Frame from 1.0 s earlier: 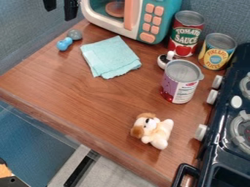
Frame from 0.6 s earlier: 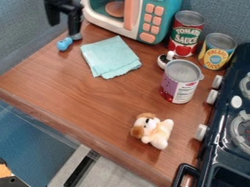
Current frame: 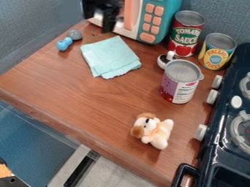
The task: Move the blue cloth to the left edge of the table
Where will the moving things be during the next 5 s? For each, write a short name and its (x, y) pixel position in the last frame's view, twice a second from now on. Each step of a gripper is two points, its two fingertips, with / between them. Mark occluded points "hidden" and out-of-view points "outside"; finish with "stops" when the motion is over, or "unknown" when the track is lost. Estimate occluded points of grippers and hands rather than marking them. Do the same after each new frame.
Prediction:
light blue cloth: (111, 57) (111, 57) (111, 57) (110, 59) (107, 68) (98, 86) (75, 94) (52, 92) (36, 83) (30, 76) (34, 68)
black robot gripper: (88, 18)/(107, 31) (97, 23)/(113, 37) (104, 37)/(118, 51) (104, 44)/(118, 57) (101, 55)/(115, 69) (92, 70)/(107, 86) (67, 77)/(85, 92) (42, 76)/(62, 88) (23, 70)/(46, 80) (15, 62)/(39, 71) (21, 44)/(44, 53)

